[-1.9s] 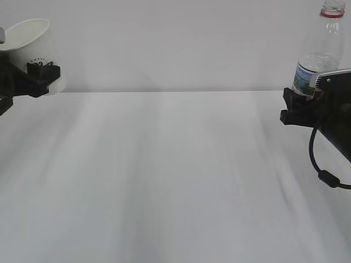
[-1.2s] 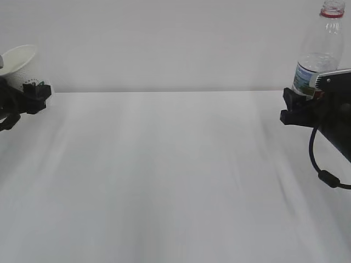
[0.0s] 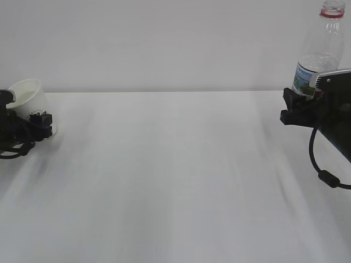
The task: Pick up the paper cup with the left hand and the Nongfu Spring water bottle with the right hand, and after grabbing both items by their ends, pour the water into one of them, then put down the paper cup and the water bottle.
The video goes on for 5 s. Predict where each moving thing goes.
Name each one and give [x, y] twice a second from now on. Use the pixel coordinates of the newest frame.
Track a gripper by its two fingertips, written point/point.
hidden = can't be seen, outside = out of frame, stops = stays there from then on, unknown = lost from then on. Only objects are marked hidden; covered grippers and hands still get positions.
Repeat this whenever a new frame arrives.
clear water bottle with red label: [317, 62] [317, 62] [317, 62] [317, 62] [315, 62] [309, 62] [304, 62] [299, 67] [292, 74] [287, 80] [286, 84]
robot's left gripper: [27, 116]/[47, 117] [23, 114]/[52, 118] [22, 117]/[52, 122] [16, 118]/[48, 122] [16, 120]/[49, 125] [52, 106]/[83, 115] [60, 108]/[90, 118] stops
robot's right gripper: [286, 96]/[312, 91] [286, 96]/[312, 91] [286, 96]/[312, 91] [286, 97]/[312, 91] [286, 96]/[312, 91] [287, 93]/[313, 88] [280, 84]/[305, 80] [271, 96]/[294, 92] [268, 105]/[291, 102] [262, 104]/[287, 100] [263, 108]/[289, 104]

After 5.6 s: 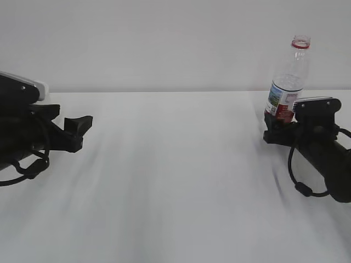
robot's left gripper: [61, 110]/[88, 119] [50, 102]/[79, 108] outside/[31, 73] outside outside outside stops
robot's right gripper: [267, 121]/[293, 117] [281, 95]/[311, 90] [294, 69]/[326, 63] [316, 42]/outside [350, 34]/outside outside outside stops

